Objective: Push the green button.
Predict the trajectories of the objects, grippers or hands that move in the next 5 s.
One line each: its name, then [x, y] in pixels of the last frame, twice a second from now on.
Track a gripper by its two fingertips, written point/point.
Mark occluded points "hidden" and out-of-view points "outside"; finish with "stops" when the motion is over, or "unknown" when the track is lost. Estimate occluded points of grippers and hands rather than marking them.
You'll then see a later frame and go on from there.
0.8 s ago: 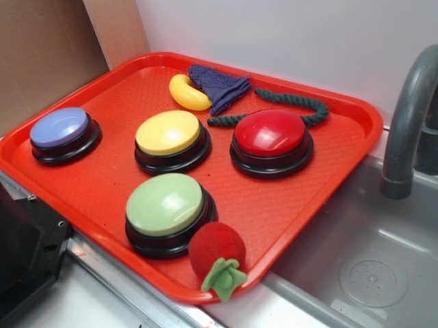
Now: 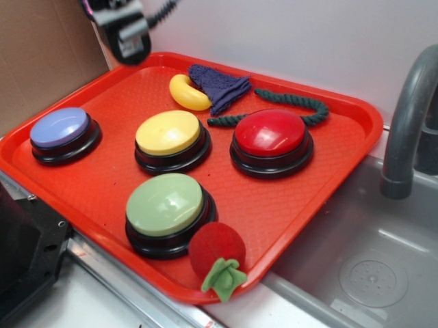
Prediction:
robot's right gripper: [117, 29]/[138, 63] [165, 133]/[169, 187] [171, 179]/[173, 224] [166, 182]/[173, 228] [164, 165]/[170, 211] [164, 151]/[172, 197] [165, 183]/[174, 227] [168, 188]/[177, 232] [186, 192]/[195, 234] [183, 163]/[190, 204] [174, 142]/[182, 182]

